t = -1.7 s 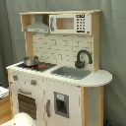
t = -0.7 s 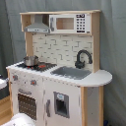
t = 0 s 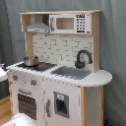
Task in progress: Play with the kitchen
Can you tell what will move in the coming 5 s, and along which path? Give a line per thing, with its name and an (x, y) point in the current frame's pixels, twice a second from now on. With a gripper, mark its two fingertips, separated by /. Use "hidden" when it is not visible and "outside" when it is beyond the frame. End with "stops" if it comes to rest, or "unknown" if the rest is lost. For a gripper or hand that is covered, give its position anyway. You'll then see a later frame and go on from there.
gripper: (6, 65)/(11, 69) (9, 55)/(13, 61) (13, 50)/(18, 59) (17, 43)/(22, 53) (21, 36)/(25, 47) (26, 34)/(30, 46) (32, 31)/(36, 44) (39, 30)/(42, 44) (45, 30)/(48, 45) (50, 30)/(53, 45) (56, 28)/(59, 43)

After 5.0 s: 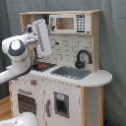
gripper: (56, 28)/(59, 43) (63, 28)/(66, 42) (69, 27)/(72, 42) (70, 32)/(71, 37) (72, 35)/(72, 35) (70, 29)/(70, 29) (69, 27)/(69, 27) (67, 27)/(67, 27) (62, 27)/(62, 27) (62, 26)/(62, 26) (56, 21)/(56, 21)

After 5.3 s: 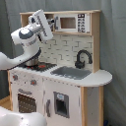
gripper: (54, 21)/(54, 21) (51, 24)/(51, 24) (46, 19)/(50, 31) (39, 25)/(44, 37) (34, 31)/(38, 43) (31, 34)/(34, 45) (30, 34)/(32, 45) (29, 36)/(30, 48) (26, 40)/(26, 51) (27, 43)/(26, 53) (29, 44)/(27, 54)

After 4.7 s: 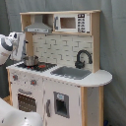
gripper: (28, 43)/(26, 54) (30, 45)/(28, 55) (30, 47)/(28, 57) (29, 50)/(27, 59) (29, 53)/(27, 61) (30, 55)/(28, 63) (30, 57)/(29, 64) (29, 59)/(28, 65) (29, 60)/(28, 66) (30, 61)/(29, 66) (30, 63)/(29, 67)

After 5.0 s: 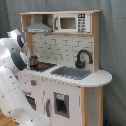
small steel pot: (31, 61) (31, 60) (32, 60) (34, 59) (37, 59) (39, 60) (41, 61) (43, 62) (46, 63) hidden hidden
gripper: (30, 63)/(29, 67) (30, 65)/(30, 65) (30, 64)/(30, 64) (32, 62)/(32, 62) (34, 62)/(34, 62) (36, 63)/(36, 63) (38, 64)/(38, 64) (39, 65)/(39, 65) (42, 67)/(42, 67) (45, 68)/(45, 68) (48, 68)/(48, 68)

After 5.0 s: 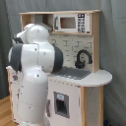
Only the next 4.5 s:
small steel pot: hidden hidden hidden hidden hidden (67, 68) (67, 69) (68, 70) (69, 73) (69, 73)
gripper: (48, 68)/(48, 68) (51, 69)/(51, 69) (56, 71)/(56, 71) (63, 73)/(63, 73) (65, 74)/(65, 74) (65, 74)/(65, 74) (64, 74)/(64, 74) (64, 74)/(64, 74) (66, 71)/(61, 77) (68, 69)/(63, 75)

